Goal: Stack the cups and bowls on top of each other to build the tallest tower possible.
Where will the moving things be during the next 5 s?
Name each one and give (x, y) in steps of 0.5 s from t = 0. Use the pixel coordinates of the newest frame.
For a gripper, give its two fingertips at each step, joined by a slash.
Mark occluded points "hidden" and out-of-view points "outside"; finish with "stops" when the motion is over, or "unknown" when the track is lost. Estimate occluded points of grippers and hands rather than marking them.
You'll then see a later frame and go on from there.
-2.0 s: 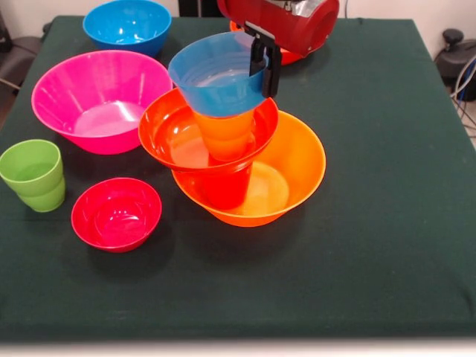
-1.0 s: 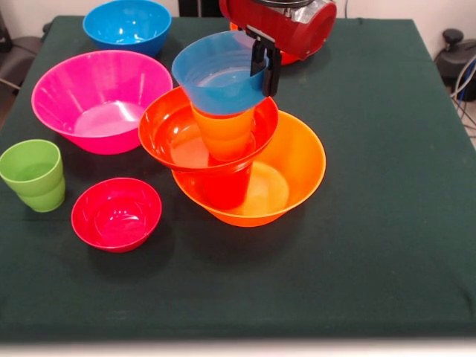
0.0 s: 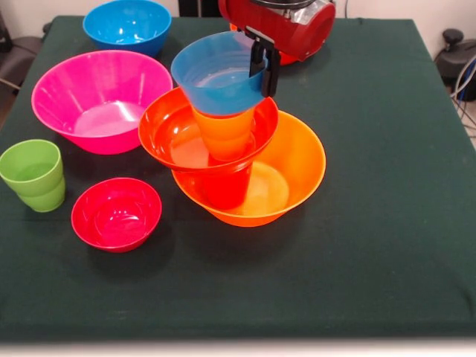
robot gripper: (255, 80)/(268, 97) (254, 81)/(267, 97) (253, 81)/(265, 97) (249, 81)/(268, 99) (240, 82)/(276, 104) (237, 80)/(277, 103) (244, 65)/(286, 87) (251, 46)/(295, 68) (232, 38)/(281, 63) (217, 62)/(272, 89) (202, 98)/(260, 125)

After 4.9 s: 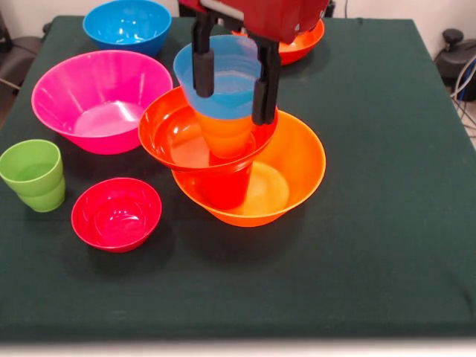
robot gripper: (204, 96)/(262, 123) (181, 117)/(242, 142) (143, 132)/(202, 157) (99, 141)/(150, 168) (86, 162)/(133, 188) (86, 177)/(129, 200) (85, 174)/(125, 197) (64, 170)/(103, 192) (54, 166)/(93, 187) (71, 163)/(109, 182) (76, 158)/(113, 176)

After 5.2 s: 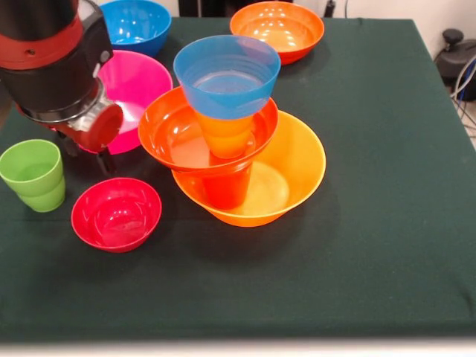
green cup: (34, 175) (34, 175) (34, 175) (34, 175) (34, 175) (33, 174) (30, 170) (27, 170) (17, 160) (10, 140) (17, 125)
robot gripper: (74, 155)/(109, 174) (46, 148)/(79, 168) (26, 151)/(59, 171) (17, 159)/(49, 180) (29, 166)/(61, 186) (39, 178)/(68, 195) (46, 185)/(62, 195) (47, 187)/(59, 195) (38, 178)/(50, 187) (32, 159)/(44, 168) (42, 144)/(55, 153)

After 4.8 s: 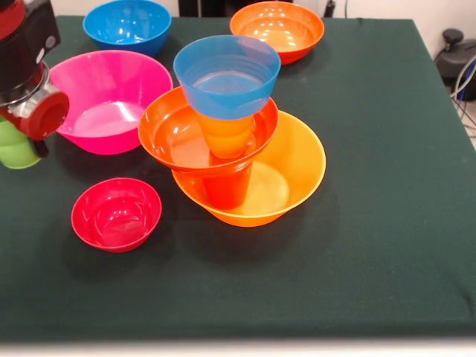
green cup: (8, 128) (26, 121) (41, 111) (67, 101) (90, 89) (91, 57) (82, 33) (117, 31) (164, 21) (178, 9) (187, 4)
robot gripper: (31, 147)/(43, 156) (53, 141)/(66, 151) (71, 134)/(85, 144) (99, 124)/(114, 134) (123, 112)/(137, 122) (128, 81)/(142, 91) (121, 56)/(136, 66) (156, 54)/(171, 65) (201, 44)/(216, 54) (214, 24)/(229, 34) (223, 17)/(237, 27)

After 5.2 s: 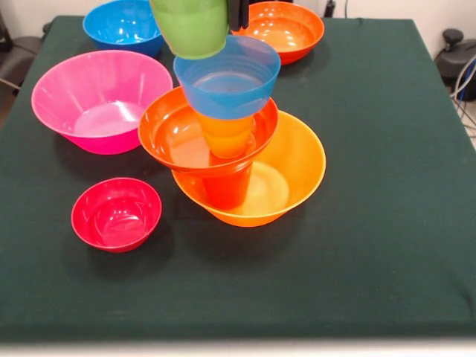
green cup: (190, 7) (192, 17) (201, 14) (216, 12) (224, 17) (221, 15) (215, 16) (223, 20) (241, 25) stops
robot gripper: (225, 20)/(239, 30) (228, 39)/(242, 49) (234, 33)/(247, 44) (248, 28)/(261, 39) (255, 34)/(269, 44) (251, 33)/(264, 44) (244, 34)/(257, 44) (251, 36)/(264, 47) (267, 39)/(280, 50) (271, 36)/(283, 46) (270, 40)/(282, 50)

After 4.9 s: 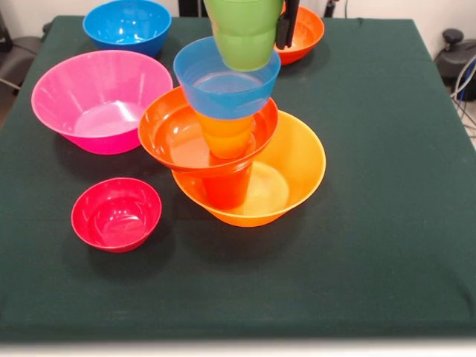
green cup: (243, 23) (243, 28) (242, 33) (240, 34) (234, 27) (220, 18) (219, 24) (217, 29) (216, 31) (216, 33) (216, 40)
robot gripper: (270, 39)/(283, 49) (269, 43)/(282, 54) (267, 48)/(280, 59) (265, 48)/(278, 59) (260, 41)/(273, 51) (246, 35)/(259, 45) (245, 39)/(258, 50) (244, 46)/(256, 56) (243, 48)/(256, 59) (243, 50)/(255, 61) (242, 57)/(255, 67)

